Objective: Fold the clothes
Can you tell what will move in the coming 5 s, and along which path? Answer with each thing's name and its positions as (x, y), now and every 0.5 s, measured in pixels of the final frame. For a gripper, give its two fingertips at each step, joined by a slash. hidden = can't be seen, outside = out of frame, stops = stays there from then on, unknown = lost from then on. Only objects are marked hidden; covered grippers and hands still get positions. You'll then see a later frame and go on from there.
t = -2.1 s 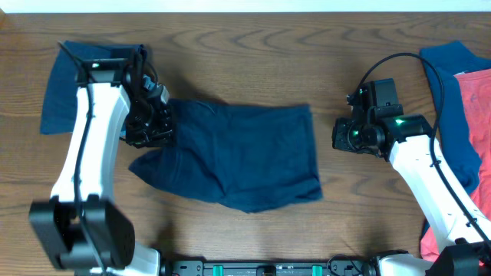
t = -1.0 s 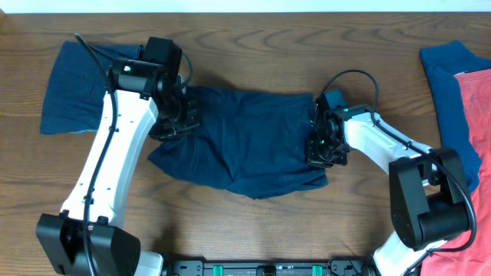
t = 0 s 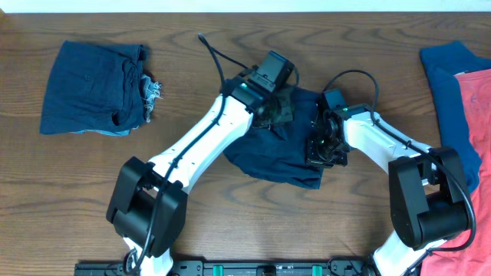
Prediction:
navy blue shorts: (278, 138) (287, 143) (294, 146) (297, 142) (300, 142) (307, 143) (308, 143) (318, 143) stops
robot's left gripper: (282, 116)/(285, 116) (296, 121)/(311, 120) (268, 120)/(288, 120) (251, 133)/(260, 134) (258, 149)/(266, 151) (252, 159)/(260, 161) (253, 159)/(259, 161) (254, 159)/(254, 159) (281, 138)/(282, 139) (296, 166)/(297, 166) (279, 154)/(282, 155)
robot's right gripper: (312, 166)/(312, 166) (309, 166)/(315, 166) (327, 174)/(342, 177) (333, 132)/(356, 136) (342, 147)/(342, 147) (344, 138)/(361, 142) (329, 173)/(342, 176) (362, 174)/(362, 174) (358, 150)/(364, 152) (356, 186)/(356, 186) (364, 183)/(367, 184)

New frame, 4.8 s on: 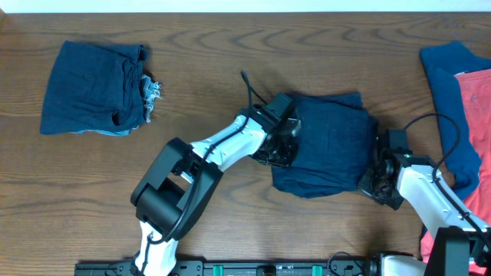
navy blue shorts: (325, 144) (317, 143) (319, 145) (305, 143) (295, 142) (295, 145) (296, 150) (296, 150) (297, 149) (303, 146) (306, 145)
robot's left gripper: (289, 165)/(290, 165) (274, 133)/(277, 134) (281, 172)/(282, 172) (257, 149)/(258, 149) (239, 126)/(241, 126) (254, 157)/(262, 157) (241, 149)/(254, 147) (236, 160)/(265, 151) (257, 167)/(282, 153) (276, 156)/(291, 148) (287, 155)/(289, 155)
robot's right gripper: (374, 194)/(374, 194) (350, 152)/(351, 152) (342, 179)/(342, 179) (337, 176)/(340, 178) (338, 140)/(341, 141) (340, 160)/(340, 160) (345, 154)/(346, 155) (336, 161)/(337, 161) (333, 162)/(333, 163) stops

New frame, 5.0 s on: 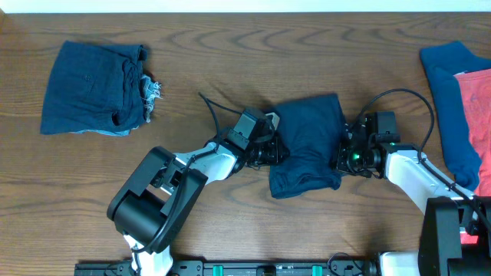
navy blue shorts: (306, 145) (223, 97) (139, 49) (109, 64) (100, 75) (100, 75) (101, 78) (99, 79) stops
robot's left gripper: (287, 155)/(289, 155) (240, 119)/(241, 118) (124, 29)/(125, 28) (79, 68)/(80, 65) (73, 116)/(83, 93) (52, 76)/(53, 76) (87, 107)/(89, 105) (73, 94)/(88, 86) (106, 138)/(154, 142) (103, 146)/(154, 152) (103, 146)/(154, 152)
robot's right gripper: (331, 163)/(331, 163) (344, 147)/(346, 147) (346, 143)/(348, 143) (346, 147)/(347, 147) (345, 147)/(347, 147) (345, 145)/(348, 146) (348, 146)/(350, 146) (355, 139)/(356, 139) (370, 143)/(408, 140) (366, 166)/(412, 160) (368, 161)/(417, 150)

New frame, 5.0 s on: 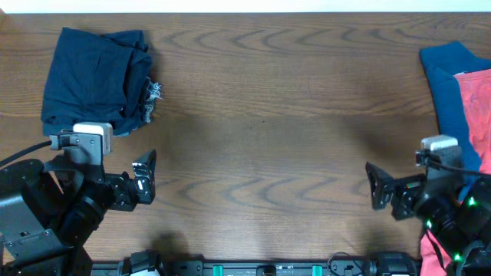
robot's left gripper: (103, 146)/(154, 152) (103, 146)/(154, 152) (103, 146)/(154, 152) (103, 146)/(154, 152) (104, 146)/(154, 152) (129, 128)/(178, 147) (144, 151)/(188, 167) (154, 149)/(194, 162) stops
robot's right gripper: (368, 161)/(417, 150) (353, 168)/(400, 148) (338, 169)/(377, 151) stops

